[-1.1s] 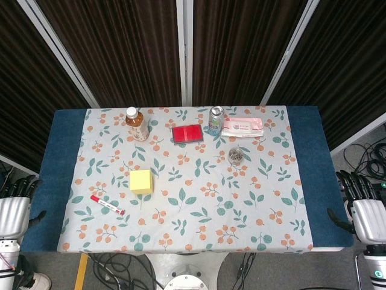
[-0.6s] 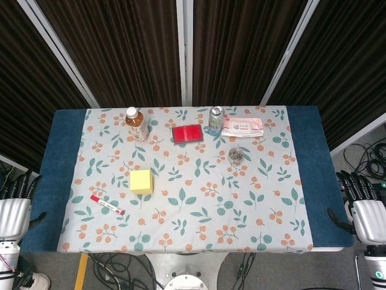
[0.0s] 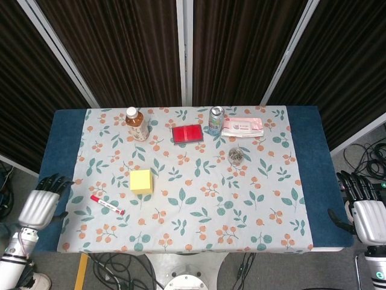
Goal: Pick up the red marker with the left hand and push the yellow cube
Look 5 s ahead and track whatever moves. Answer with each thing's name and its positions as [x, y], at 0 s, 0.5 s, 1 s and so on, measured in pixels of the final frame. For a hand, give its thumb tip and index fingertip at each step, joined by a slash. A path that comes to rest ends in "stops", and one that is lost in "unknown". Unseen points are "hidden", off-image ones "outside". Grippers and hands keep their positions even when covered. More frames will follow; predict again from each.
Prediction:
red and white marker: [107, 205] [107, 205] [107, 205] [107, 205] [108, 205] [100, 199] [105, 189] [120, 184] [136, 180] [146, 176] [150, 173]
yellow cube: [141, 182] [141, 182] [141, 182] [141, 182] [141, 182] [141, 182] [141, 182] [149, 181] [164, 178] [174, 176] [179, 175]
left robot hand: [68, 213]/[74, 182] [94, 211]/[104, 193] [100, 210]/[110, 194] [103, 209]/[112, 195] [105, 208]/[112, 197] [97, 201]/[100, 192] [103, 192]/[105, 182] [120, 187]/[122, 178] [136, 183]/[139, 174] [145, 178]/[148, 169] [149, 175]/[152, 166]
right robot hand: [329, 210]/[337, 173] [330, 210]/[338, 173] [329, 208]/[337, 172] [330, 209]/[338, 173] [330, 209]/[338, 172] [331, 209]/[340, 173] [332, 210]/[341, 173] [334, 210]/[343, 173] [335, 209]/[344, 173] stops

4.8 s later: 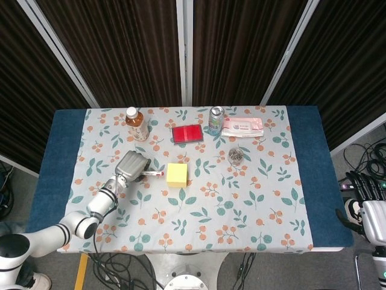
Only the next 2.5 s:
red and white marker: [146, 173] [156, 172] [171, 177] [171, 176] [142, 176] [124, 175]
yellow cube: [177, 175] [183, 176] [199, 181] [205, 183] stops
left robot hand: [145, 175]/[148, 166] [155, 175]/[158, 166] [171, 179]/[175, 170] [169, 178]/[174, 169] [140, 180]/[146, 168] [122, 181]/[129, 167]

